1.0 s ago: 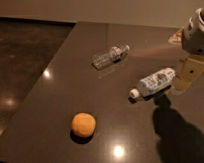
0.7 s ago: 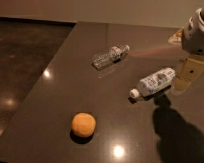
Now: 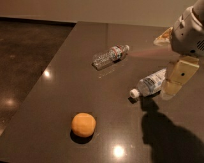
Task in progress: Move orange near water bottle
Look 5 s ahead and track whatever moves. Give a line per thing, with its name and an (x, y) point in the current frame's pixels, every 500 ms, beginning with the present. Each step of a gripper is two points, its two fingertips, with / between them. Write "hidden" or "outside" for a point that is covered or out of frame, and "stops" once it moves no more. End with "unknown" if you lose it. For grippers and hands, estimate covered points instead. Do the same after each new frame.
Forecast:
orange: (84, 125) (84, 125) (84, 125) (84, 125) (84, 125) (84, 124) (84, 122) (84, 114) (86, 91) (90, 73) (99, 61)
robot gripper: (165, 98)/(155, 43) (142, 122)/(128, 60) (117, 146)/(103, 78) (98, 159)/(87, 92) (85, 162)/(77, 100) (84, 153)/(78, 104) (84, 144)/(79, 107) (84, 129)/(81, 103) (85, 105)/(84, 81) (87, 85)/(88, 65) (95, 71)/(98, 54)

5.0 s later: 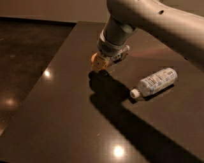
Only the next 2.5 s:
orange: (99, 61) (111, 59) (116, 60) (118, 61) stops
robot gripper: (95, 71)/(98, 54) (105, 68)/(109, 52) (111, 68)/(115, 53) (112, 69)/(117, 54) (112, 70)/(118, 54) (112, 71)/(118, 53)

